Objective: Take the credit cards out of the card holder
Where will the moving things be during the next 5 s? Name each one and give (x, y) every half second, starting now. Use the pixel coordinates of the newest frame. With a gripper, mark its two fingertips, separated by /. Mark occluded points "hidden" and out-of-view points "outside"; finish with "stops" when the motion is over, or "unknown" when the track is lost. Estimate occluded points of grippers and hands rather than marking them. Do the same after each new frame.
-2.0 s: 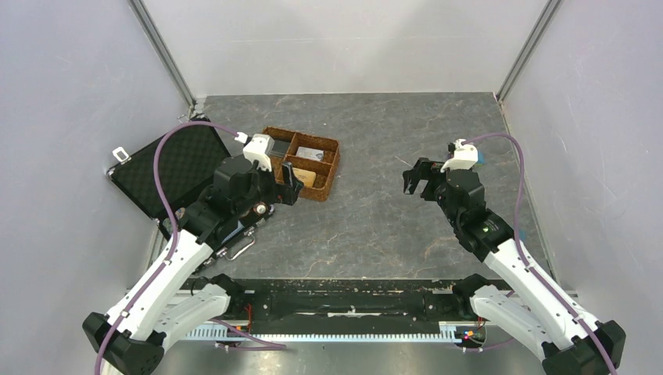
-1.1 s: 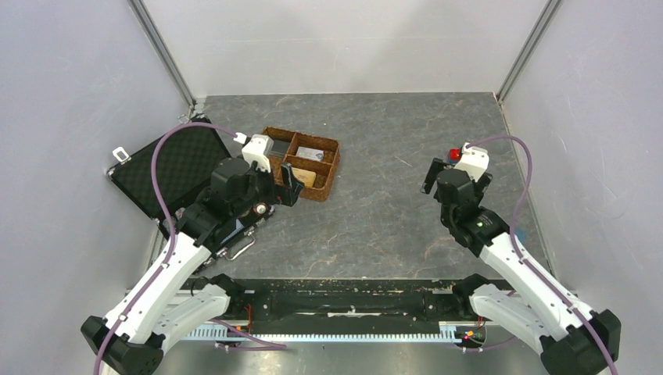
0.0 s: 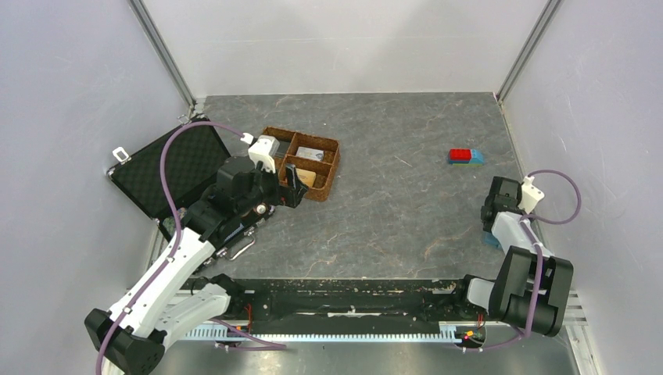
blue card holder: (503, 236) (503, 236) (503, 236) (502, 234) (491, 221) (440, 215) (412, 219) (394, 226) (388, 227) stops
robot's left gripper: (280, 180)/(306, 186) (282, 182)/(308, 186) (283, 183)/(309, 187) (283, 183)/(309, 188) (282, 183)/(308, 188) (281, 183)/(307, 187) (276, 182)/(302, 186) (277, 184)/(303, 187) (279, 192)/(305, 194) (280, 196)/(305, 197) (283, 199)/(308, 200)
robot's right gripper: (499, 226)/(512, 237) (497, 225)/(511, 239) (497, 228)/(510, 243) (503, 235)/(507, 239) (491, 227)/(491, 227) (435, 210)/(436, 210) (388, 228)/(391, 229) (367, 225)/(380, 222) (392, 219)/(405, 216) (382, 235)/(405, 227) (385, 231)/(398, 226)

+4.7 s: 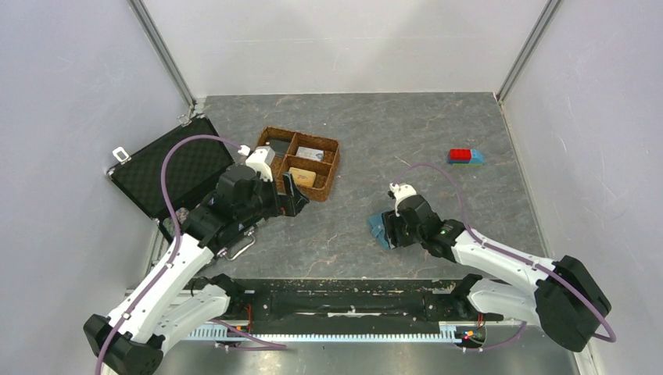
blue card holder: (387, 227) (389, 227) (390, 227) (391, 227) (393, 227) (392, 227) (392, 227) (382, 228) (369, 231) (370, 226) (375, 222)
robot's left gripper: (282, 197)/(307, 199) (282, 202)/(307, 203) (282, 203)/(307, 204) (283, 204)/(308, 205) (283, 204)/(308, 205) (283, 203)/(307, 203) (285, 205)/(309, 204) (287, 208)/(311, 206) (307, 222)/(330, 220) (333, 241)/(356, 243) (346, 227)/(368, 229)
robot's right gripper: (386, 236)/(402, 230) (383, 234)/(395, 229) (383, 240)/(395, 235) (387, 236)/(387, 236) (382, 232)/(382, 232) (384, 235)/(394, 229) (390, 234)/(392, 233) (382, 233)/(383, 233) (374, 228)/(374, 228) (383, 221)/(383, 221) (391, 221)/(391, 221)

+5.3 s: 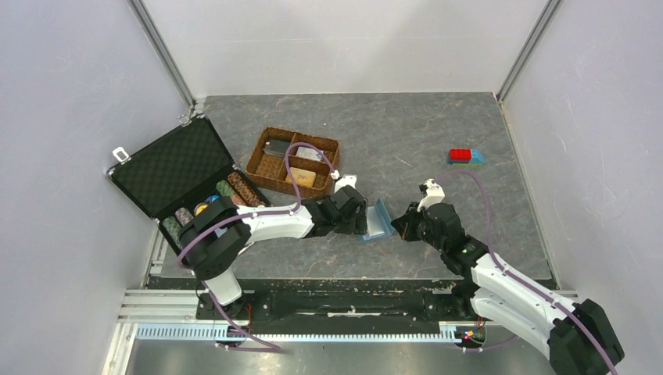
blue card holder: (377, 221) (378, 222) (379, 226) (375, 227) (371, 229) (368, 230) (368, 228) (366, 225) (356, 230) (352, 232) (350, 232)
robot's left gripper: (345, 224)/(366, 226) (355, 218)/(363, 219) (358, 220)/(358, 220) (356, 223)/(356, 223) (357, 224)/(357, 224) (356, 225)/(356, 225) (353, 227)/(353, 227) (349, 228)/(349, 228) (343, 234)/(343, 234) stops
robot's right gripper: (392, 222)/(392, 222) (396, 223)/(396, 223) (405, 226)/(407, 227) (395, 214)/(403, 213) (370, 226)/(380, 222) (361, 244)/(375, 237) (363, 242)/(375, 237) (372, 236)/(384, 232) (377, 228)/(390, 225) (358, 226)/(366, 220) (350, 237)/(359, 231)

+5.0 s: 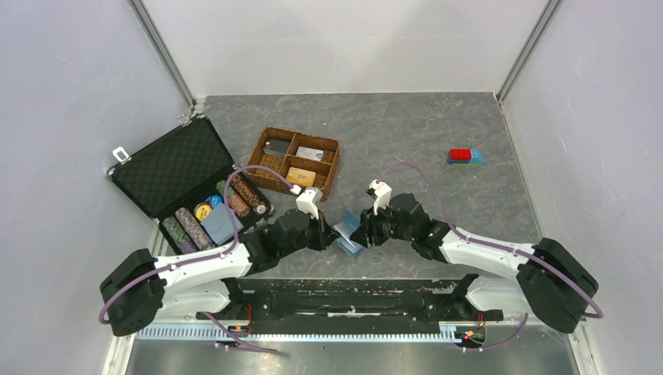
blue card holder: (350, 232) (350, 232) (349, 232) (348, 231) (351, 235) (356, 237) (360, 238) (360, 238) (371, 232) (378, 229) (377, 230)
white credit card: hidden hidden hidden hidden (347, 241) (351, 243) (354, 245) (354, 246) (366, 243) (372, 242) (373, 240)
robot's left gripper: (339, 233)/(339, 233) (336, 233)/(336, 233) (333, 233)/(333, 233) (331, 234)/(331, 234) (325, 241)/(325, 241) (326, 234)/(336, 234) (343, 231)/(350, 230) (355, 229)/(358, 228) (367, 233)/(371, 233) (369, 231)/(373, 231) (365, 235)/(369, 235)
robot's right gripper: (350, 236)/(358, 230) (346, 244)/(358, 235) (345, 243)/(357, 233) (349, 239)/(360, 231) (362, 235)/(364, 234) (366, 238)/(367, 238) (368, 242)/(370, 242) (368, 243)/(370, 243) (367, 238)/(380, 235) (379, 234)/(391, 230) (378, 234)/(389, 231)

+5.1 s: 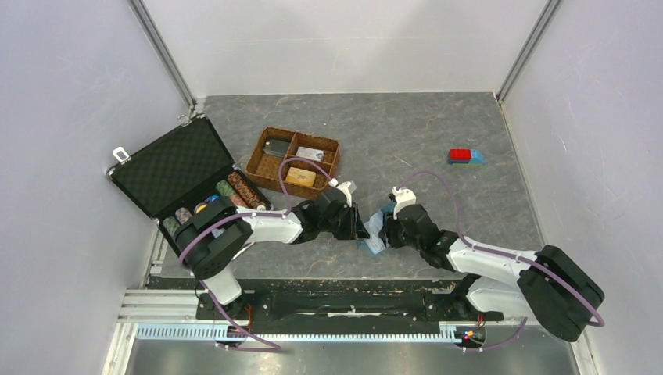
robot's left gripper: (365, 236)/(369, 236) (359, 236)/(360, 236) (358, 237)/(358, 237) (358, 236)/(358, 236) (361, 236)/(361, 236) (369, 234)/(370, 234) (374, 231)/(376, 231) (383, 226)/(385, 226) (383, 226)/(385, 226) (368, 230)/(370, 230) (365, 240)/(366, 240)
robot's right gripper: (380, 233)/(388, 231) (377, 237)/(379, 237) (374, 242)/(376, 242) (372, 243)/(374, 243) (371, 245)/(374, 246) (367, 239)/(378, 238) (376, 228)/(391, 226) (384, 223)/(395, 222) (382, 227)/(387, 226) (382, 243)/(385, 242) (380, 245)/(383, 244)

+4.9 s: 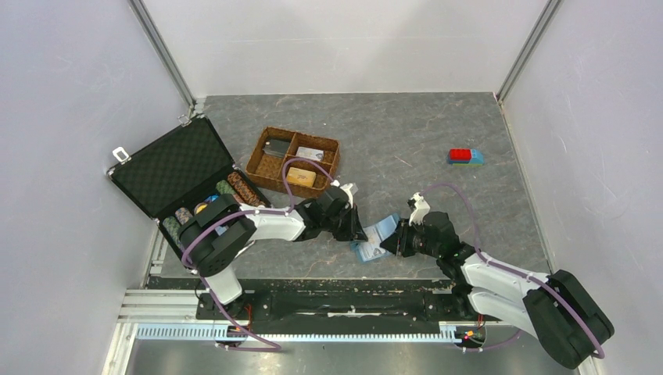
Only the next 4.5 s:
white credit card: (370, 243) (369, 243) (369, 244) (369, 244) (369, 244) (369, 244) (369, 244) (373, 243) (382, 240) (390, 223)
robot's right gripper: (380, 244)/(383, 243) (379, 246)/(382, 246) (377, 247)/(380, 246) (376, 247)/(379, 247) (376, 247)/(379, 247) (376, 246)/(380, 246) (376, 245)/(378, 245) (381, 243)/(381, 243) (392, 242)/(392, 242) (401, 222)/(401, 222)

